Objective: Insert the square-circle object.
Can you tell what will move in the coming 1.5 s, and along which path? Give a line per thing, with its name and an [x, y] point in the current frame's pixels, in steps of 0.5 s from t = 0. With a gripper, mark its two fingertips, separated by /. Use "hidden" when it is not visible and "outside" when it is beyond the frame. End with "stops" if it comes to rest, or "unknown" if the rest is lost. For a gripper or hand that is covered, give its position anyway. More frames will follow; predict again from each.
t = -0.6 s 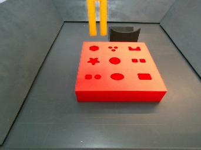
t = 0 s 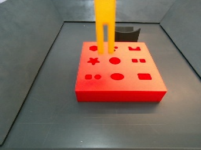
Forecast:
yellow two-pronged square-circle peg: [105, 18] [103, 38] [96, 45] [91, 48]
robot gripper: outside [90, 23]/[116, 23] [82, 27]/[108, 27] [77, 31]/[101, 31]

